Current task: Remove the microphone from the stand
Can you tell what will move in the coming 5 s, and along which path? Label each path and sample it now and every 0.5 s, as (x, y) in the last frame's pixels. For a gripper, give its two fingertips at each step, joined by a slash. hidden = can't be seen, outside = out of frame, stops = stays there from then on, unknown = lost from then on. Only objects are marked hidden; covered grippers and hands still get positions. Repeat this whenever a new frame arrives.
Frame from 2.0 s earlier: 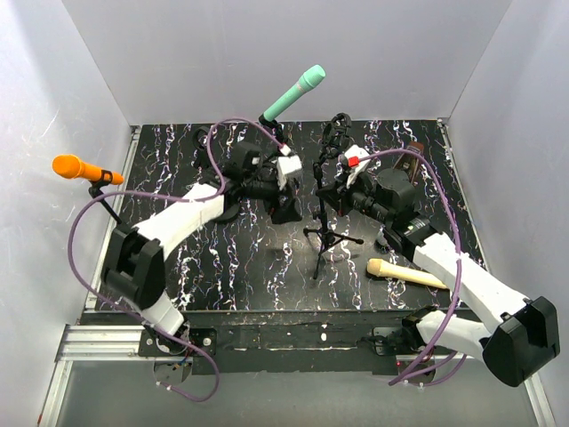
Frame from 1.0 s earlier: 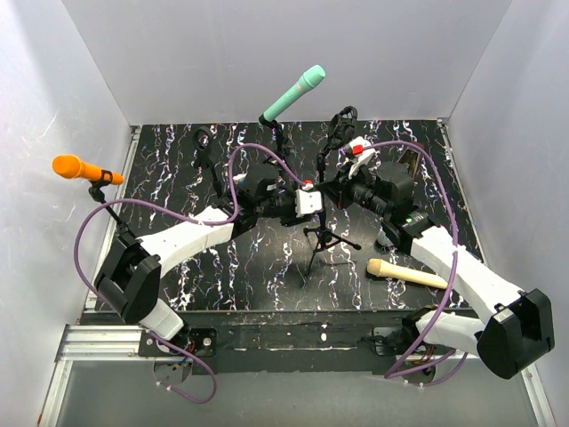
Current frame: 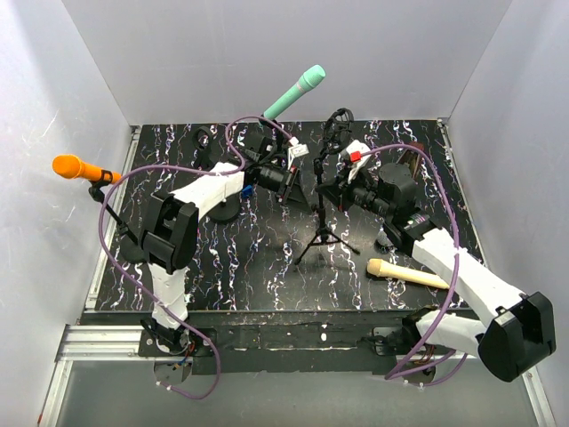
black tripod stand with ring shock mount: (329, 185) (326, 192) (323, 196) (323, 195) (330, 199) (340, 200) (328, 196) (309, 192) (305, 185) (302, 177) (298, 173)
robot's left gripper: (311, 210)/(311, 211) (302, 198)/(308, 214) (311, 203)/(310, 227) (317, 203)/(317, 216) (311, 200)/(314, 222) (301, 195)/(307, 218) (302, 199)/(306, 222) (309, 206)/(308, 226) (311, 217)/(308, 229) (310, 218)/(309, 225) (291, 198)/(293, 203)
robot's right gripper: (318, 186)/(318, 186) (319, 197)/(319, 197) (312, 203)/(312, 203) (313, 201)/(313, 201) (318, 203)/(318, 203) (334, 217)/(339, 209) (331, 207)/(332, 206) (307, 205)/(307, 204) (305, 207)/(305, 206) (305, 207)/(305, 206) (297, 185)/(297, 184)

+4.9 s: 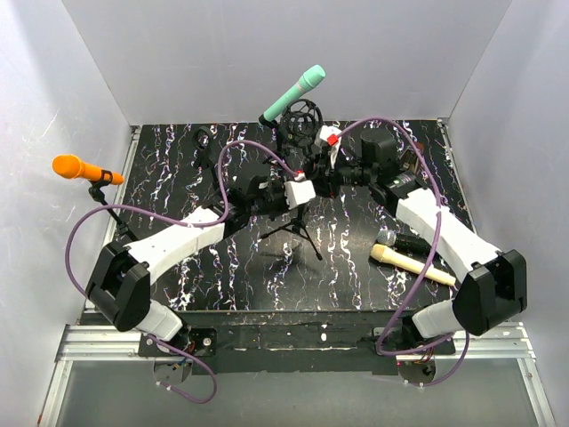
black tripod stand with ring shock mount: (299, 171) (294, 183) (293, 190) (293, 195) (294, 195) (296, 181) (301, 166) (304, 180) (302, 189) stops
robot's left gripper: (293, 197)/(295, 202) (291, 215)/(292, 218) (292, 203)/(293, 226) (300, 212)/(298, 222) (302, 215)/(299, 226) (293, 190)/(293, 209) (270, 189)/(276, 223) (268, 192)/(276, 227) (267, 205)/(273, 241) (250, 222)/(257, 257) (251, 225)/(256, 259)
robot's right gripper: (298, 185)/(299, 184) (294, 197)/(294, 196) (295, 207)/(295, 206) (296, 206)/(296, 205) (296, 206)/(296, 205) (296, 198)/(296, 197) (302, 170)/(303, 165) (325, 194)/(335, 178) (324, 192)/(332, 179) (310, 190)/(315, 177) (309, 197)/(314, 185)

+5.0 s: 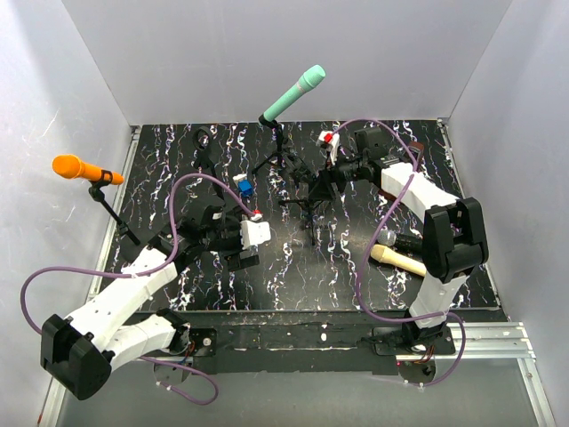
black tripod stand with ring shock mount: (303, 189) (302, 181) (303, 165) (310, 169) (310, 168) (310, 168) (310, 169) (315, 164) (329, 131) (337, 122) (342, 129)
robot's left gripper: (251, 224)/(256, 259) (252, 227)/(256, 261) (253, 227)/(256, 261) (252, 227)/(256, 262) (254, 223)/(260, 257) (252, 222)/(260, 255) (253, 225)/(263, 256) (252, 224)/(264, 252) (256, 220)/(267, 249) stops
robot's right gripper: (308, 196)/(314, 184) (309, 199)/(314, 187) (312, 160)/(312, 160) (316, 162)/(326, 157) (319, 151)/(331, 152) (315, 154)/(326, 162) (308, 162)/(316, 168) (305, 167)/(307, 169) (331, 136)/(333, 136) (335, 129)/(338, 128) (342, 136)/(347, 134)

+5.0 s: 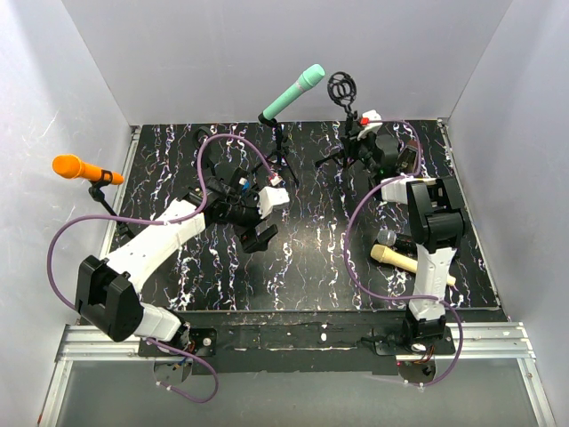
black tripod stand with ring shock mount: (342, 129) (352, 141) stops
mint green microphone: (295, 92) (295, 92) (295, 91) (291, 84) (289, 85) (293, 89) (299, 89) (303, 90) (302, 94) (302, 101) (305, 114)
black tripod stand with clip: (277, 151) (277, 151) (277, 151) (275, 148) (273, 148) (274, 149) (275, 149) (276, 149) (277, 151) (281, 160) (291, 179)
robot's left gripper: (257, 221)/(267, 249) (262, 205)/(274, 234) (277, 124)/(296, 152) (277, 104)/(297, 129) (278, 104)/(297, 132) (275, 98)/(294, 127) (288, 95)/(300, 115) (288, 94)/(297, 109) (287, 97)/(293, 106) (291, 110)/(297, 119) (294, 122)/(300, 132)
robot's right gripper: (342, 137)/(348, 135) (344, 145)/(361, 140) (347, 162)/(369, 158) (351, 174)/(375, 170) (350, 180)/(372, 176) (348, 182)/(369, 178) (342, 186)/(359, 181) (340, 194)/(354, 188) (320, 192)/(329, 183) (303, 170)/(312, 155) (288, 165)/(296, 149)

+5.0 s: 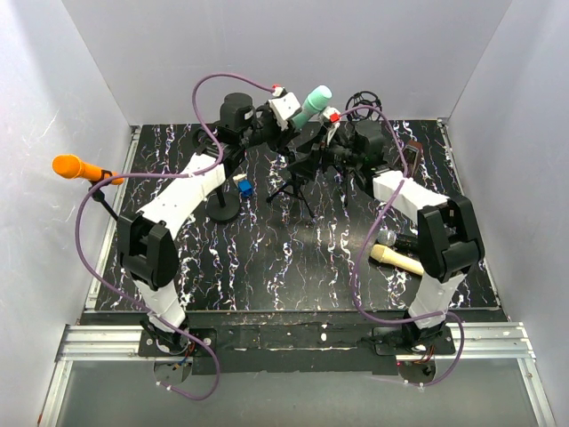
mint green microphone: (305, 114) (304, 116) (318, 115) (318, 102) (305, 106) (300, 117) (308, 126) (349, 173) (390, 221) (404, 218) (410, 215)
robot's left gripper: (294, 122)/(300, 131) (293, 125)/(299, 134) (308, 125)/(313, 137) (308, 109)/(315, 120) (291, 110)/(298, 119) (294, 122)/(300, 130) (304, 131)/(309, 140) (296, 144)/(309, 169) (273, 140)/(291, 168) stops
robot's right gripper: (288, 165)/(296, 149) (285, 166)/(288, 159) (281, 170)/(284, 163) (279, 180)/(285, 167) (299, 156)/(303, 139) (296, 124)/(302, 109) (285, 122)/(291, 114) (312, 134)/(319, 126) (378, 225)/(384, 216) (404, 217)/(408, 209) (404, 225)/(409, 214)

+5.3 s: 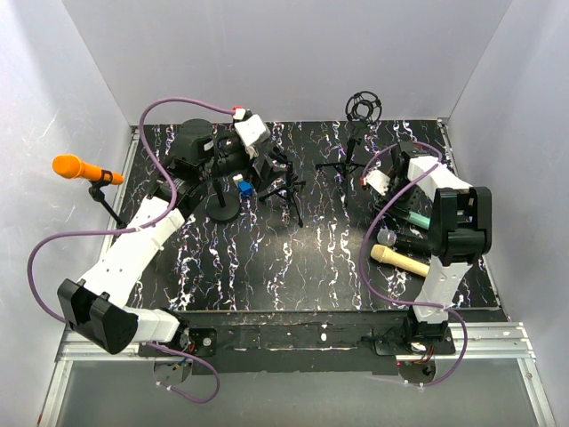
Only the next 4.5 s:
robot's left gripper: (269, 139)/(287, 169) (252, 133)/(280, 153) (270, 139)/(291, 150) (274, 149)/(281, 149) (279, 151)/(283, 151) (280, 153)/(284, 152) (276, 154)/(280, 152) (274, 153)/(278, 151) stops
robot's right gripper: (402, 223)/(409, 210) (365, 170)/(374, 159) (330, 165)/(338, 160) (323, 170)/(329, 166) (307, 176)/(314, 173) (302, 181)/(310, 182) (295, 185)/(301, 187) (295, 181)/(295, 181) (295, 176)/(296, 175) (291, 194)/(295, 174)

